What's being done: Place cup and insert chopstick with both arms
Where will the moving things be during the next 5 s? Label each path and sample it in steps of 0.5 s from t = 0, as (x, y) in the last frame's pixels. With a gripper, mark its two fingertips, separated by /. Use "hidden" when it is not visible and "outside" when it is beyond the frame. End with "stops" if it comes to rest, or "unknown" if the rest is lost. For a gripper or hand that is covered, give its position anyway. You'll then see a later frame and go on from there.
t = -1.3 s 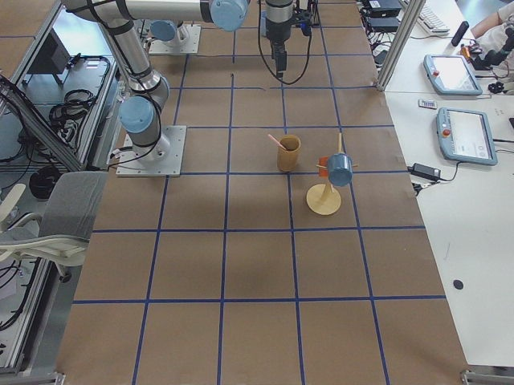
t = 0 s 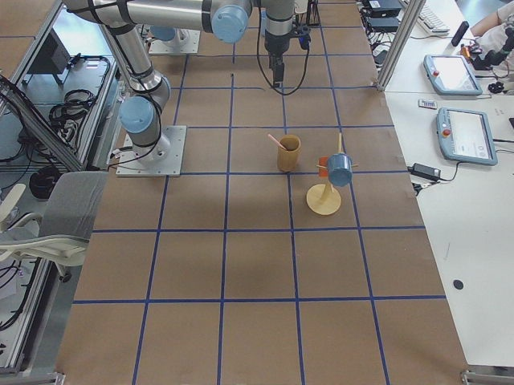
pink chopstick: (282, 147) (282, 147) (282, 147) (282, 147) (282, 147) (282, 147) (283, 147) (285, 146) (286, 130) (287, 109) (287, 89)
light blue cup: (266, 23) (266, 23) (266, 23) (266, 23) (266, 23) (266, 23) (266, 23) (265, 23) (266, 32) (269, 44) (272, 55)
right gripper: (277, 88)/(277, 83) (275, 110)/(275, 105) (273, 131)/(273, 126) (274, 145)/(274, 139) (274, 148)/(274, 142) (274, 147)/(274, 142) (272, 142)/(272, 140) (275, 139)/(275, 136) (276, 120)/(276, 117) (276, 96)/(276, 94) (277, 72)/(277, 70)
left gripper: outside outside outside outside outside (261, 18)/(262, 12) (262, 23)/(263, 17) (263, 23)/(263, 18) (265, 31)/(265, 26) (268, 43)/(268, 37) (271, 54)/(271, 49)

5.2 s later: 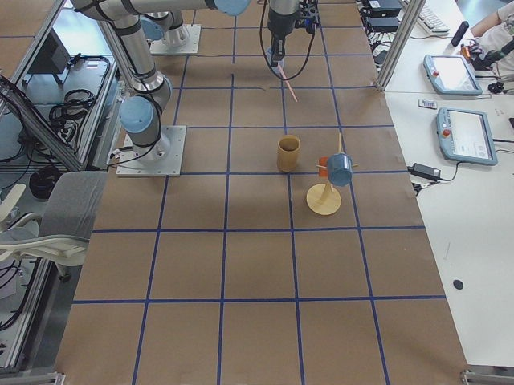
pink chopstick: (288, 83) (284, 78) (280, 74) (276, 69) (271, 64) (266, 58) (264, 57) (266, 61) (265, 67) (261, 74) (261, 74)
light blue cup: (273, 59) (270, 67) (268, 75) (267, 79) stops
right gripper: (277, 65)/(277, 63) (275, 60)/(275, 58) (273, 55)/(273, 53) (269, 51)/(269, 49) (263, 47)/(263, 45) (257, 43)/(257, 41) (255, 42)/(255, 40) (258, 46)/(258, 43) (260, 51)/(260, 46) (265, 55)/(265, 48) (280, 57)/(280, 51)
left gripper: (271, 58)/(271, 52) (270, 57)/(270, 51) (268, 56)/(268, 51) (248, 59)/(248, 54) (209, 65)/(209, 60) (171, 71)/(170, 66) (149, 74)/(148, 69) (149, 74)/(148, 70) (149, 75)/(148, 70) (149, 75)/(148, 70) outside

